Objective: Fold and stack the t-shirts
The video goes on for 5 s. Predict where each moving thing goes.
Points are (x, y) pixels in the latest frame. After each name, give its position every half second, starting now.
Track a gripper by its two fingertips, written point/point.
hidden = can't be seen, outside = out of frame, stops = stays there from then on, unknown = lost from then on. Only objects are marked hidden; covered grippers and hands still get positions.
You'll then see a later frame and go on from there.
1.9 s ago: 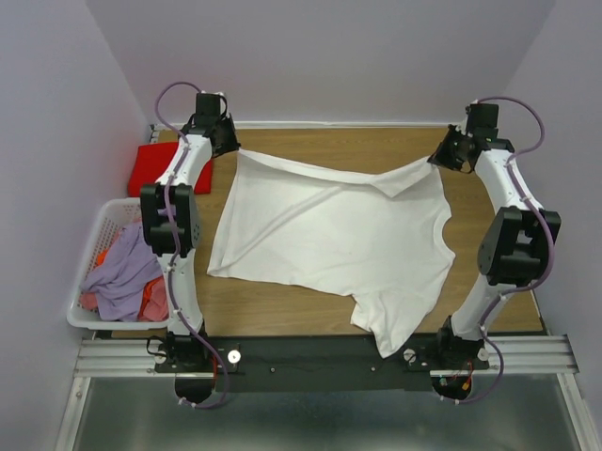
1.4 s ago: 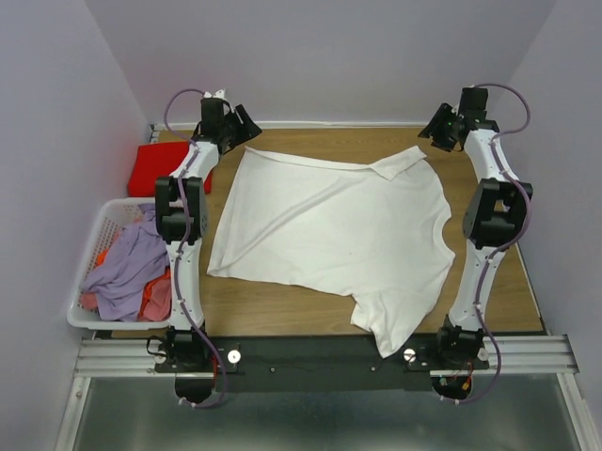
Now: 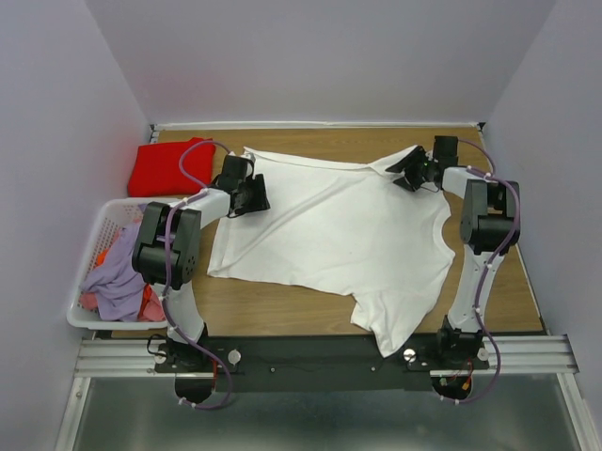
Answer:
white t-shirt: (340, 232) (343, 230) (345, 227) (343, 232) (341, 237) (339, 252) (337, 258) stops
robot's left gripper: (254, 208)/(269, 206) (254, 209)/(269, 207) (254, 211)/(269, 209) (253, 218)/(268, 216) (249, 224)/(265, 222) (243, 244)/(259, 241) (238, 238)/(256, 235) (265, 212)/(279, 212) (289, 217)/(299, 218) (290, 221)/(300, 222) (292, 222)/(301, 224)
robot's right gripper: (386, 171)/(393, 182) (384, 156)/(390, 167) (381, 124)/(386, 134) (385, 148)/(393, 157) (414, 208)/(425, 217) (439, 244)/(447, 257) (448, 234)/(455, 248) (364, 195)/(372, 200) (350, 193)/(355, 197) (351, 194)/(358, 200) (354, 190)/(362, 197)

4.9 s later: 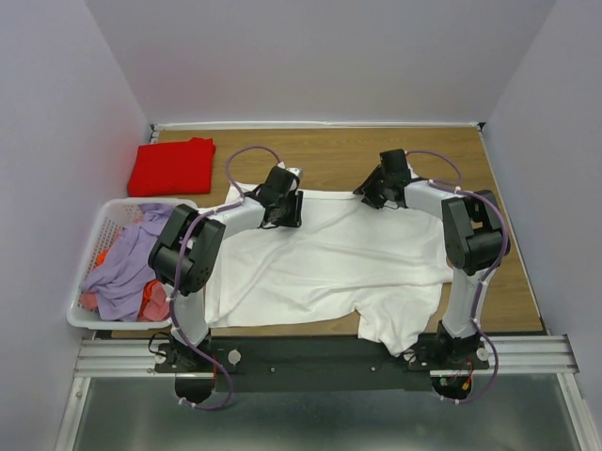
robot's right gripper: (355, 193)/(362, 200) (349, 172)/(356, 180) (357, 163)/(365, 169) (383, 198)/(389, 204) (378, 198)/(382, 203) (376, 195)/(380, 200) (376, 197)/(378, 199) (374, 190)/(374, 190) (370, 163)/(370, 163) (359, 143)/(359, 143) (378, 158)/(387, 164)

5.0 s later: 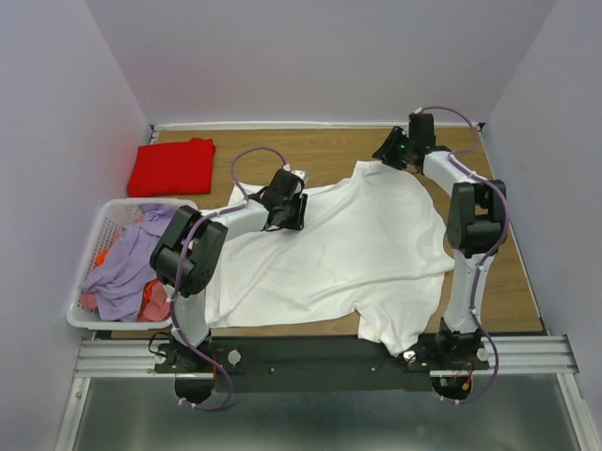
robot's left gripper: (293, 223)/(303, 225) (293, 223)/(303, 225) (293, 223)/(303, 225) (293, 223)/(303, 225) (275, 217)/(285, 217) (260, 216)/(271, 215) (253, 221)/(264, 219) (248, 200)/(267, 193) (255, 193)/(274, 182) (258, 197)/(275, 186) (263, 188)/(276, 180)
robot's right gripper: (373, 156)/(382, 162) (388, 163)/(398, 174) (383, 155)/(392, 167) (373, 135)/(380, 145) (387, 151)/(393, 158) (409, 182)/(413, 187) (434, 198)/(439, 205) (375, 161)/(387, 165) (368, 184)/(386, 190) (377, 179)/(400, 187) (382, 186)/(407, 193)

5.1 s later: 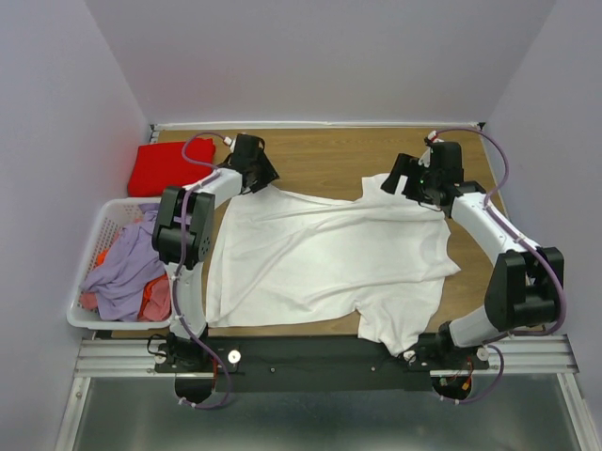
white t-shirt: (336, 258) (336, 258) (336, 258) (336, 258) (336, 258) (336, 257) (336, 257) (335, 257) (335, 258) (340, 252) (349, 241)
robot's left gripper: (265, 184)/(276, 176) (260, 178)/(271, 171) (256, 175)/(275, 170) (264, 212)/(284, 212) (259, 222)/(279, 223) (257, 225)/(277, 226) (257, 225)/(277, 226) (257, 225)/(276, 226) (245, 219)/(264, 217) (246, 201)/(256, 199) (246, 181)/(255, 179)
robot's right gripper: (383, 186)/(408, 193) (375, 190)/(399, 196) (343, 186)/(368, 184) (328, 189)/(350, 177) (308, 204)/(327, 188) (311, 200)/(331, 184) (317, 187)/(338, 172) (337, 159)/(360, 147) (364, 173)/(387, 168) (391, 176)/(400, 178) (409, 171)/(416, 175)

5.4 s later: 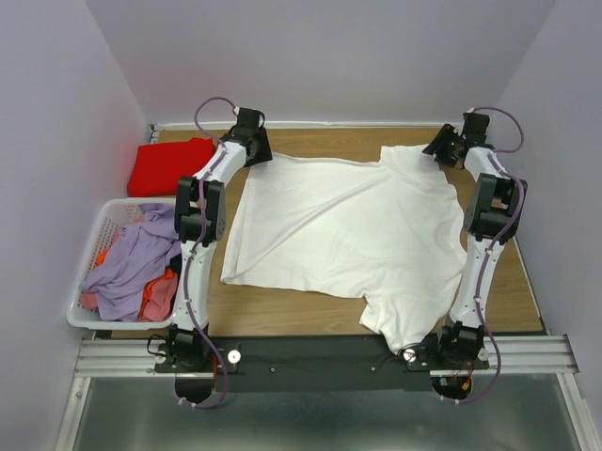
robot's left gripper: (253, 162)/(266, 159) (234, 168)/(252, 163) (236, 235)/(251, 232) (239, 246)/(249, 245) (236, 248)/(250, 246) (239, 254)/(250, 253) (244, 255)/(244, 255) (234, 242)/(234, 242) (226, 240)/(226, 240) (223, 211)/(236, 208) (239, 207)/(247, 205)
robot's right gripper: (423, 152)/(433, 159) (405, 158)/(420, 166) (385, 207)/(401, 214) (386, 205)/(401, 212) (386, 207)/(401, 214) (386, 209)/(402, 216) (386, 209)/(402, 216) (391, 211)/(407, 218) (394, 215)/(411, 222) stops

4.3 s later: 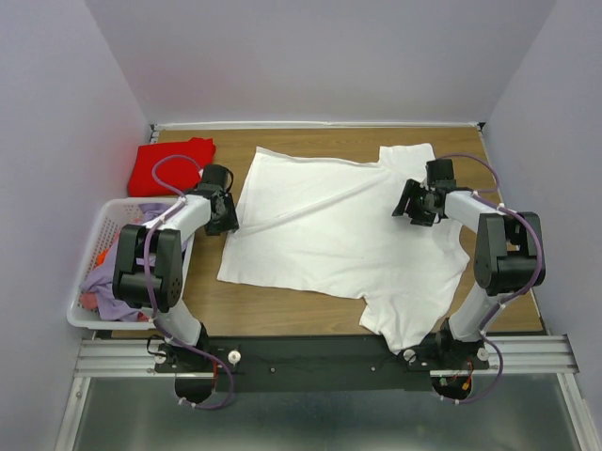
white t-shirt: (355, 231) (355, 231) (355, 231) (358, 218) (362, 205) (365, 194) stops
robot's left gripper: (220, 233)/(233, 230) (234, 201)/(244, 198) (247, 205)/(252, 204) (262, 195)/(265, 195) (258, 164)/(265, 162) (237, 182)/(256, 178) (231, 234)/(250, 232) (235, 237)/(249, 236) (244, 236)/(246, 236) stops
robot's right gripper: (394, 214)/(411, 222) (394, 214)/(411, 221) (394, 214)/(411, 221) (395, 207)/(412, 214) (400, 171)/(416, 178) (409, 190)/(428, 198) (413, 213)/(432, 221) (414, 217)/(433, 225) (417, 220)/(436, 228) (436, 244)/(453, 254) (432, 269)/(445, 280)

